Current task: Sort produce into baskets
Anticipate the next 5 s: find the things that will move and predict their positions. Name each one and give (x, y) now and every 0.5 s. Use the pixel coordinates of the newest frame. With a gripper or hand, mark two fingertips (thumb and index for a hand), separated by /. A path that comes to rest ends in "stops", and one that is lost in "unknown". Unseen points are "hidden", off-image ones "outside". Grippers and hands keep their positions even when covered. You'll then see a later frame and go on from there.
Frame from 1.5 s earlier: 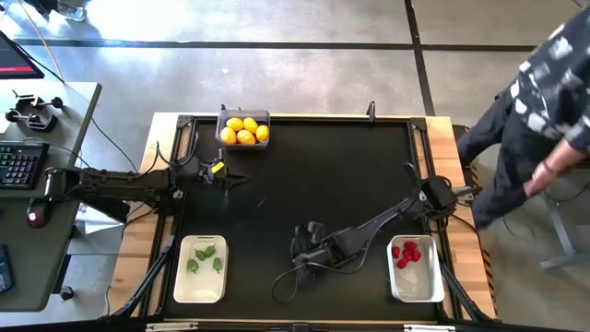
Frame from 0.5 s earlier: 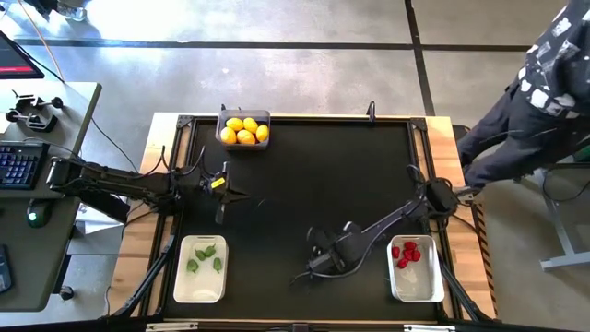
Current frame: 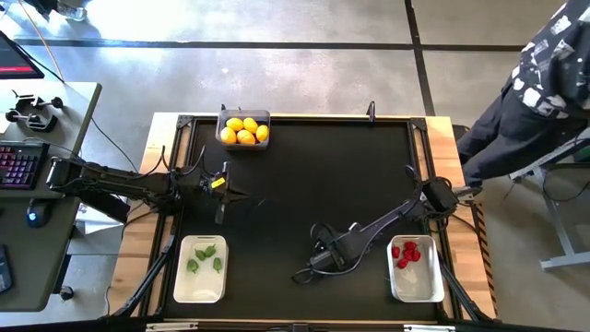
small green pepper: hidden hidden hidden hidden hidden hidden hidden hidden (268, 242) (262, 243) (256, 244)
left gripper: (251, 195)/(251, 197) (251, 195)/(251, 197) (251, 195)/(251, 197) (251, 195)/(251, 197) (251, 195)/(251, 198) (249, 202)/(248, 207) (250, 216)/(246, 224) (262, 227)/(257, 237) (270, 236)/(265, 246) (264, 239)/(260, 247) (258, 242)/(255, 247)
right gripper: (321, 253)/(316, 244) (321, 252)/(317, 245) (321, 252)/(317, 245) (321, 252)/(317, 245) (320, 251)/(316, 245) (309, 250)/(305, 244) (289, 248)/(286, 242) (278, 246)/(276, 240) (270, 245)/(269, 237) (275, 246)/(273, 235) (280, 247)/(278, 233)
bystander's left hand: outside outside (464, 166)/(466, 175) (527, 108)/(533, 117) (561, 50)/(568, 59) (556, 39)/(565, 47) (555, 48)/(566, 56) outside outside outside outside

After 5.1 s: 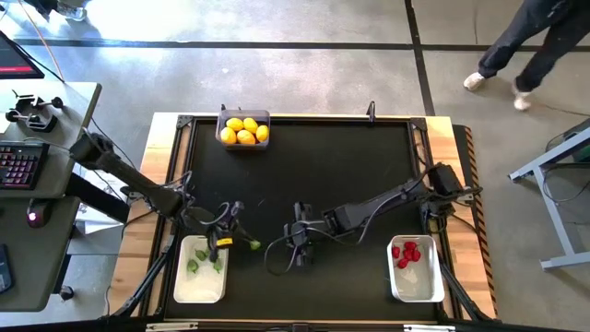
small green pepper: (254, 244) (225, 258) (202, 269) hidden hidden (206, 265) stops
left gripper: (257, 243)/(254, 247) (229, 256)/(223, 260) (206, 266)/(200, 270) (209, 261)/(201, 267) (213, 260)/(201, 268) (224, 250)/(215, 257) (245, 229)/(241, 233) (262, 211)/(260, 214) (272, 198)/(270, 201) (275, 187)/(274, 190) (253, 182)/(253, 184)
right gripper: (281, 247)/(278, 232) (285, 241)/(283, 227) (289, 236)/(287, 223) (289, 235)/(287, 222) (287, 230)/(286, 219) (294, 220)/(293, 214) (317, 210)/(317, 206) (335, 202)/(335, 199) (347, 197)/(347, 195) (356, 193)/(356, 191) (358, 190)/(358, 188)

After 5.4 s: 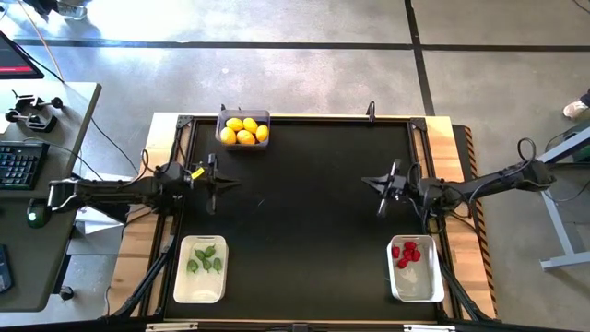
left gripper: (242, 182)/(242, 184) (233, 179)/(233, 181) (233, 175)/(233, 177) stops
right gripper: (360, 180)/(361, 178) (368, 178)/(369, 176) (373, 166)/(374, 164) (377, 156)/(378, 154) stops

